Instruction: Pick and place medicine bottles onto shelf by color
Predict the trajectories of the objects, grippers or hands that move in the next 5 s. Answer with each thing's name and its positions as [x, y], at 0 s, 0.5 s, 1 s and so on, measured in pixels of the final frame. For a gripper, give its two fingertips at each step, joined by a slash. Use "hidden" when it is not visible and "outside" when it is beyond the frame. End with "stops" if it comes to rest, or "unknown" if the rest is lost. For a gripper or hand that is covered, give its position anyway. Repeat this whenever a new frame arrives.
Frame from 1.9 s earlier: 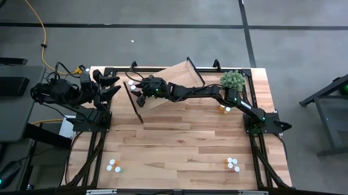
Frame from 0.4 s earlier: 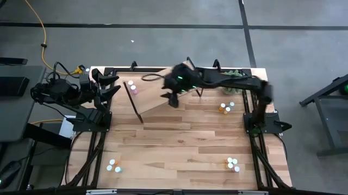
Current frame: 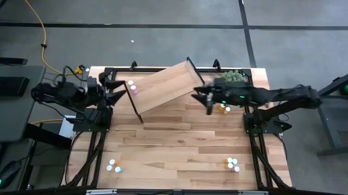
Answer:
robot's left gripper: [127, 82]/[128, 91] [144, 92]/[146, 101] [143, 99]/[143, 102] [131, 99]/[131, 99] [127, 97]/[127, 97] [127, 96]/[127, 96] stops
robot's right gripper: [192, 94]/[194, 88] [203, 98]/[204, 91] [203, 100]/[203, 92] [203, 99]/[203, 92] [207, 119]/[208, 113] [238, 171]/[243, 167] [237, 173]/[243, 169] [234, 172]/[240, 169] stops

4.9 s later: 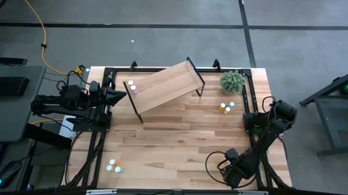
robot's left gripper: [127, 93]/[127, 93] [127, 93]/[127, 93] [127, 93]/[127, 93] [127, 93]/[127, 93] [127, 92]/[127, 92] [134, 95]/[134, 95] [151, 101]/[151, 101] [160, 98]/[160, 98] stops
robot's right gripper: [233, 171]/[240, 167] [233, 171]/[239, 168] [234, 172]/[238, 170] [227, 163]/[230, 159] [189, 108]/[191, 104] [172, 102]/[174, 99] [170, 101]/[172, 98] [171, 98]/[173, 94] [181, 87]/[184, 85] [189, 87]/[192, 85] [189, 88]/[192, 85]

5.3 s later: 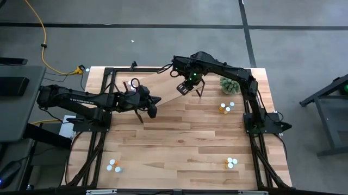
pink medicine bottle with white cap: hidden hidden [190, 87] [190, 87] [190, 87] [190, 87] [190, 87] [190, 87] [190, 87] [189, 86] [182, 91]
robot's left gripper: [161, 99]/[161, 99] [162, 101]/[162, 101] [162, 101]/[162, 101] [161, 101]/[161, 101] [161, 101]/[161, 101] [164, 97]/[164, 97] [145, 85]/[145, 85] [142, 85]/[142, 85] [142, 85]/[142, 85] [142, 85]/[142, 85] [154, 87]/[155, 94]
robot's right gripper: [189, 89]/[192, 86] [189, 88]/[192, 85] [185, 87]/[189, 83] [182, 75]/[186, 70] [198, 95]/[201, 90] [193, 92]/[197, 88] [188, 91]/[193, 87] [187, 91]/[191, 87] [187, 90]/[190, 87] [185, 90]/[187, 87] [175, 91]/[177, 88]

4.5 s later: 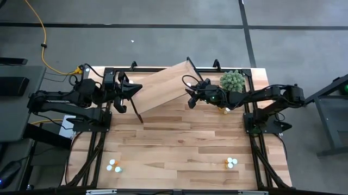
pink medicine bottle with white cap: [189, 86] [182, 91] [176, 95] [167, 101] [165, 102] [164, 104] [164, 104] [164, 104] [164, 104] [164, 104] [160, 99]
robot's left gripper: [142, 85]/[142, 85] [154, 87]/[155, 94] [166, 93]/[166, 102] [167, 97]/[167, 106] [167, 98]/[167, 107] [167, 101]/[167, 106] [169, 103]/[169, 108] [169, 103]/[169, 107] [169, 103]/[169, 107] [169, 103]/[169, 107] [164, 97]/[165, 101]
robot's right gripper: [185, 90]/[187, 87] [175, 91]/[177, 88] [172, 99]/[173, 95] [164, 106]/[164, 103] [164, 106]/[164, 103] [163, 108]/[163, 104] [163, 108]/[163, 104] [163, 108]/[163, 104] [163, 108]/[163, 104] [163, 108]/[164, 103] [166, 105]/[168, 97]

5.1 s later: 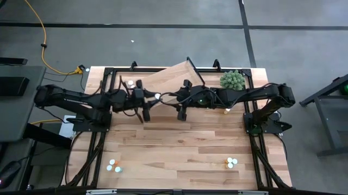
pink medicine bottle with white cap: [158, 97] [149, 96] [141, 95] [140, 96] [140, 94] [140, 94] hidden hidden hidden hidden hidden
robot's left gripper: [161, 94]/[162, 98] [148, 88]/[150, 91] [143, 92]/[145, 94] [142, 93]/[144, 96] [141, 92]/[143, 95] [141, 92]/[143, 95] [141, 92]/[143, 95] [141, 92]/[143, 95] [141, 92]/[143, 95] [141, 91]/[144, 96] [140, 89]/[144, 95]
robot's right gripper: [168, 103]/[169, 95] [170, 96]/[173, 89] [171, 97]/[173, 89] [171, 97]/[173, 89] [170, 96]/[173, 89] [159, 102]/[160, 95] [139, 95]/[139, 95] stops

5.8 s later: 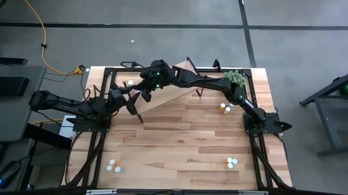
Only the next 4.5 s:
robot's left gripper: [136, 86]/[141, 92] [136, 84]/[139, 91] [135, 104]/[135, 109] [127, 109]/[127, 109] [121, 111]/[121, 111] [121, 109]/[121, 109] stops
robot's right gripper: [135, 88]/[135, 88] [144, 83]/[144, 83] [169, 94]/[169, 94] [151, 107]/[151, 107] [148, 99]/[148, 99] [146, 94]/[146, 94] [144, 94]/[144, 94] [142, 95]/[142, 95] stops

